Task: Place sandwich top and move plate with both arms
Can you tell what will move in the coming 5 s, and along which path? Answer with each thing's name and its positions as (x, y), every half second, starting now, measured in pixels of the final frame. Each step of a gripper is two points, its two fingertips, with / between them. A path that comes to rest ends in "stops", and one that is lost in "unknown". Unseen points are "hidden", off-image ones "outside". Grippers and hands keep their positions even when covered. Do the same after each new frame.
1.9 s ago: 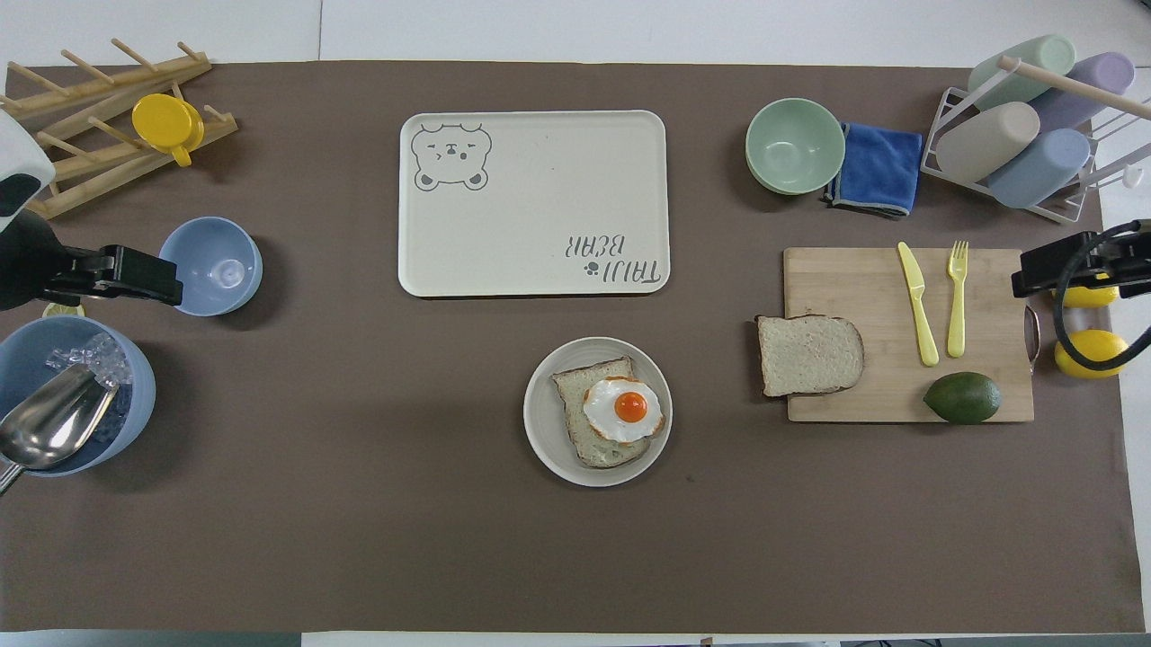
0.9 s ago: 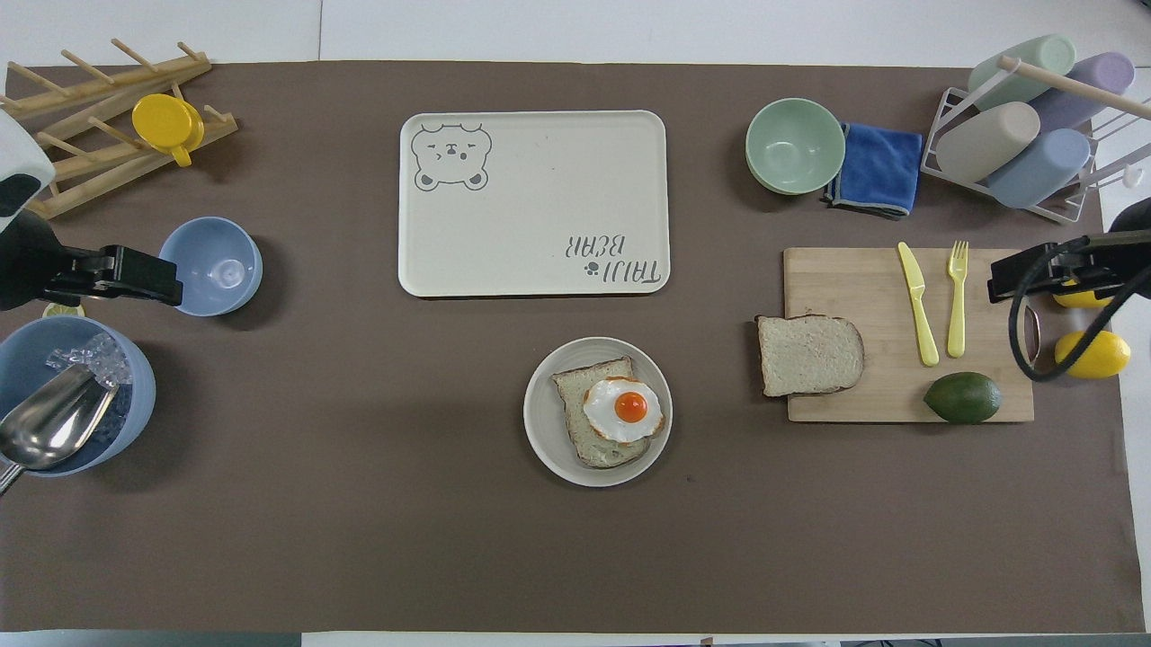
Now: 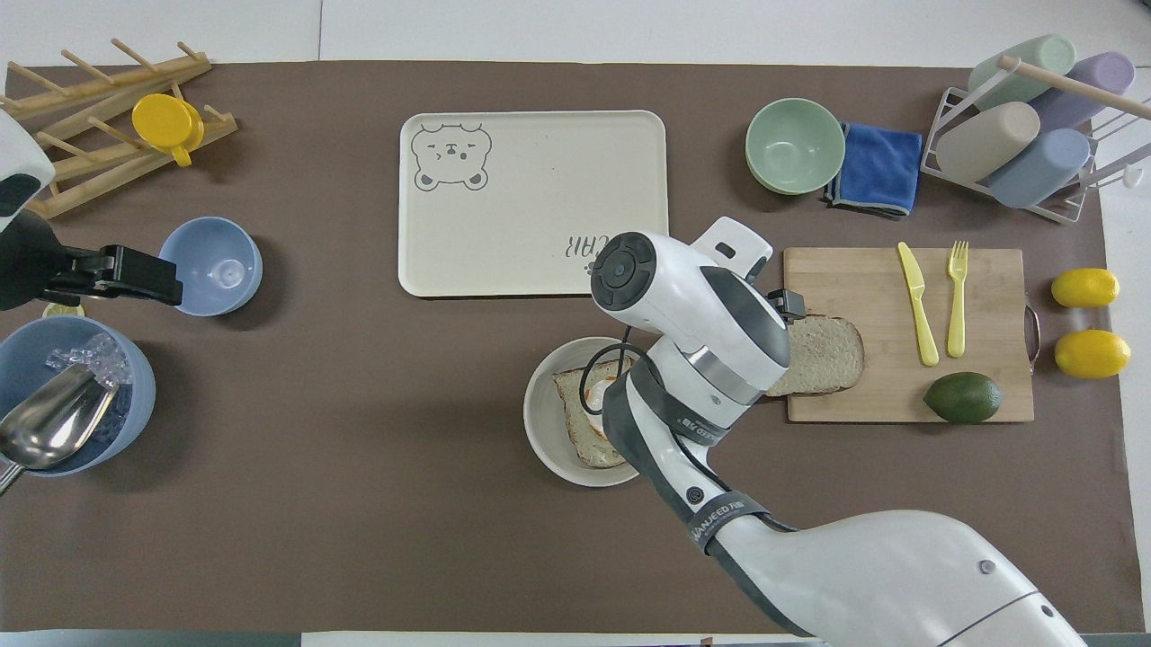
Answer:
plain bread slice: (809, 354) (809, 354) (809, 354) (809, 354) (800, 356) (753, 379) (656, 398) (623, 406) (617, 409) (606, 411) hidden
robot's right gripper: (785, 314)/(720, 324) (791, 325)/(730, 335) (794, 342)/(743, 351) (796, 355)/(759, 362) (789, 359)/(779, 361) (737, 393)/(730, 394) (647, 404)/(640, 405) (616, 414)/(609, 415) (605, 416)/(597, 417) (607, 411)/(568, 414) (611, 403)/(543, 404)

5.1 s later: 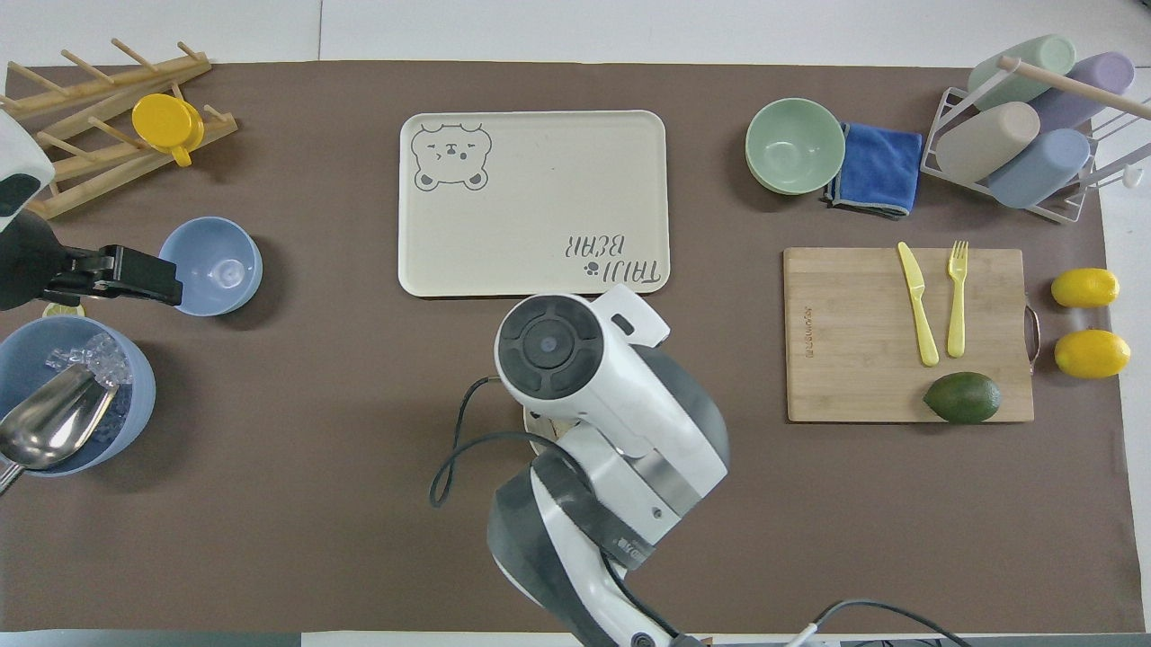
robot's left gripper: (170, 290)/(73, 292) (170, 293)/(73, 295) (169, 293)/(72, 296) (215, 303)/(125, 306) (342, 332)/(262, 333) (453, 348)/(382, 351) (491, 376)/(425, 379) (537, 405)/(479, 411) (539, 411)/(493, 417) (546, 420)/(508, 425) (549, 426)/(513, 431)
robot's right gripper: (628, 391)/(555, 390) (803, 326)/(717, 316) (1013, 328)/(917, 312) (1046, 321)/(951, 316) (1084, 303)/(988, 296) stops

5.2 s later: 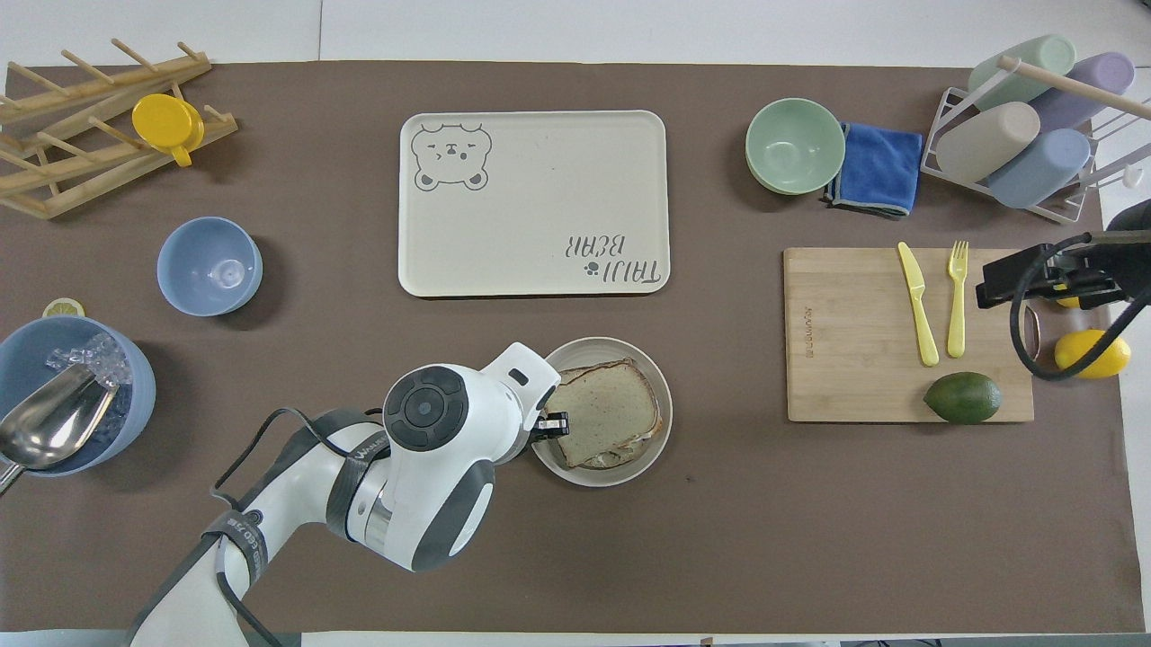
plain bread slice: (597, 413) (598, 414) (591, 396) (556, 315) (523, 230) (539, 202) (545, 209) stops
round white plate: (597, 412) (597, 412) (588, 392) (551, 314) (519, 232) (536, 201) (544, 208) stops
bread slice with fried egg: (604, 412) (603, 414) (594, 396) (556, 319) (526, 237) (541, 206) (550, 213) stops
robot's left gripper: (543, 427)/(522, 429) (537, 425)/(534, 425) (524, 410)/(521, 410) (477, 327)/(473, 328) (440, 247)/(437, 249) (470, 217)/(467, 219) (477, 222)/(474, 223) (482, 210)/(443, 221) (369, 152)/(308, 180) (240, 191)/(158, 214) (147, 269)/(51, 287)

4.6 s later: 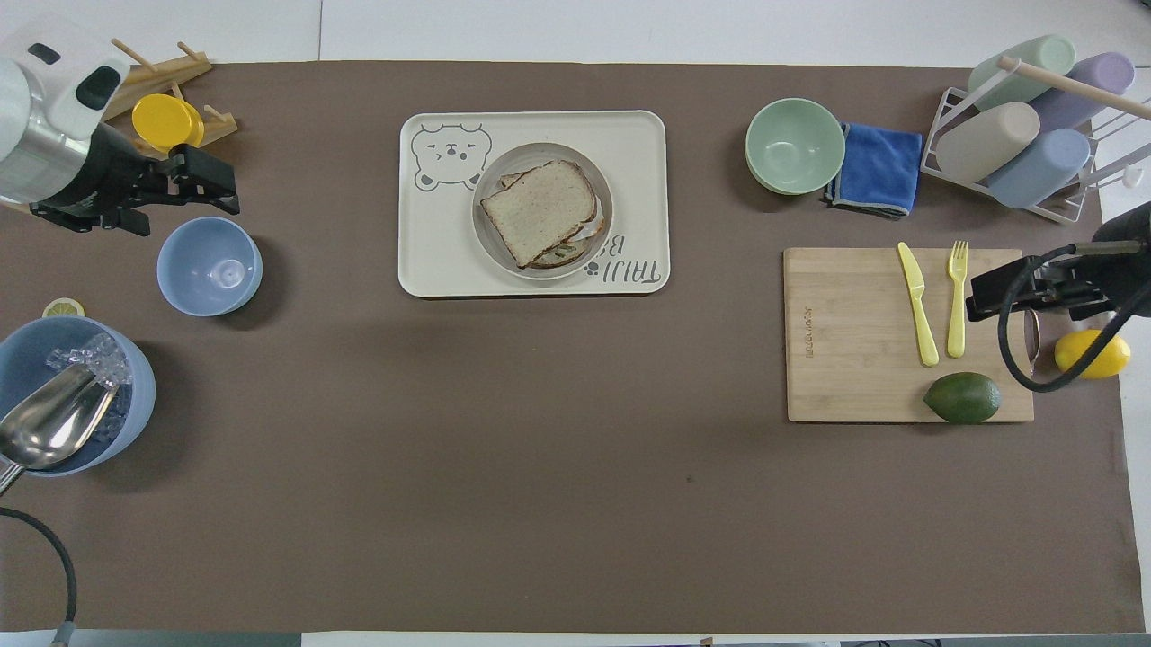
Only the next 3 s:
robot's left gripper: (226, 202)/(142, 222) (145, 279)/(50, 296) (139, 315)/(45, 322) (141, 326)/(43, 328) (134, 313)/(32, 313) stops

